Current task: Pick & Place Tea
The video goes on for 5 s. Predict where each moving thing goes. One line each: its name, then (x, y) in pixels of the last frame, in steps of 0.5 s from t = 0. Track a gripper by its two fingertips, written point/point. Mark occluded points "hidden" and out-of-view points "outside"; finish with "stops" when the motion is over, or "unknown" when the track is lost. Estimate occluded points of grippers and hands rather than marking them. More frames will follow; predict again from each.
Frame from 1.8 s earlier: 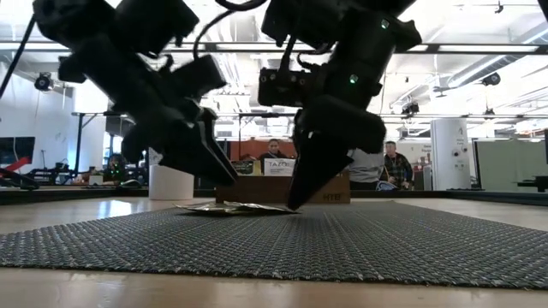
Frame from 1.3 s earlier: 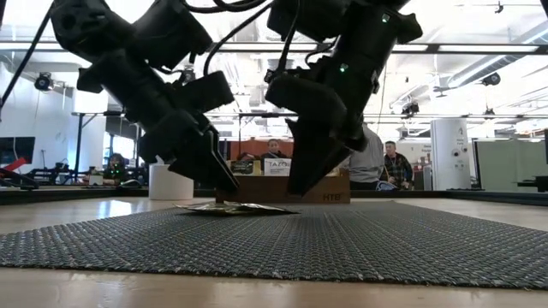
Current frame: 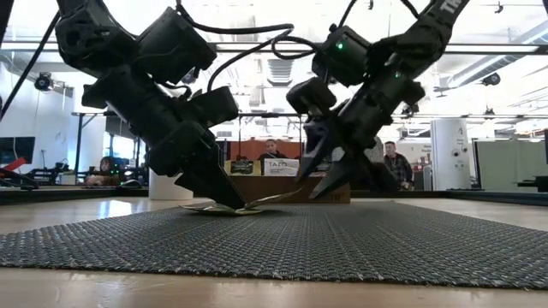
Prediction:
green and yellow tea packet: (269, 200) (269, 201) (265, 197) (256, 180) (247, 156) (244, 166) (242, 173) stops
robot's left gripper: (235, 215)/(234, 218) (236, 215)/(236, 217) (239, 211)/(240, 214) (209, 147)/(216, 143) (193, 122)/(200, 112) (187, 135)/(194, 125) (186, 136)/(194, 125) (186, 135)/(193, 124) (178, 133)/(183, 120) (184, 184)/(191, 171) (185, 182)/(194, 169)
robot's right gripper: (298, 182)/(311, 195) (290, 187)/(307, 205) (281, 187)/(287, 195) (270, 161)/(270, 161) (254, 143)/(254, 143) (249, 159)/(249, 159) (244, 159)/(244, 159) (241, 142)/(243, 145) (254, 120)/(254, 126) (242, 154)/(246, 160) (248, 200)/(251, 203)

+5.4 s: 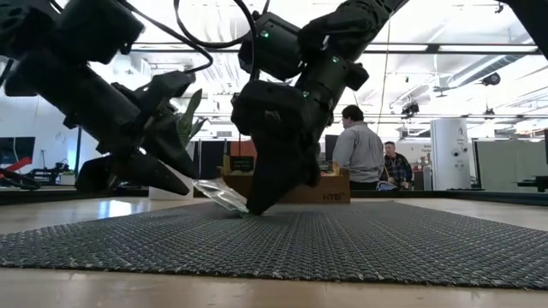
green and yellow tea packet: (223, 197) (217, 197) (217, 186) (208, 159) (232, 129) (242, 158) (236, 162) (236, 169) (237, 173) stops
robot's left gripper: (187, 190)/(197, 179) (200, 182)/(211, 170) (235, 200)/(247, 188) (210, 171)/(210, 171) (242, 125)/(242, 125) (251, 161)/(251, 161) (240, 165)/(240, 165) (240, 169)/(240, 169) (239, 166)/(240, 168) (244, 92)/(248, 88) (190, 38)/(186, 22)
robot's right gripper: (254, 214)/(258, 216) (246, 212)/(249, 215) (245, 212)/(248, 215) (252, 195)/(255, 197) (309, 116)/(310, 117) (314, 116)/(315, 117) (314, 115)/(315, 116) (314, 115)/(315, 116) (313, 116)/(314, 117) (334, 93)/(334, 94) (418, 126)/(418, 127)

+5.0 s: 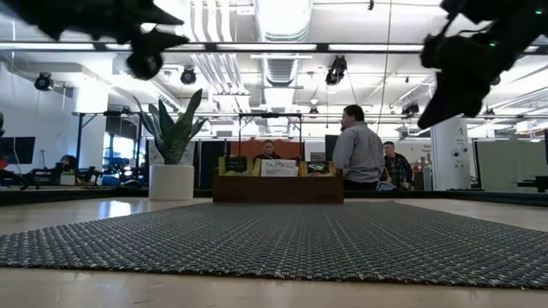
robot's left gripper: (190, 38)/(186, 22) (151, 76)/(146, 60) (147, 84)/(141, 69) (139, 68)/(131, 52) (141, 90)/(133, 84) stops
robot's right gripper: (418, 126)/(418, 127) (431, 119)/(431, 120) (403, 95)/(403, 96) (403, 95)/(403, 97) (403, 96)/(403, 97) (403, 96)/(403, 97) (403, 96)/(403, 97) (408, 89)/(408, 90) (444, 28)/(442, 30) (447, 54)/(444, 56) (449, 62)/(446, 64)

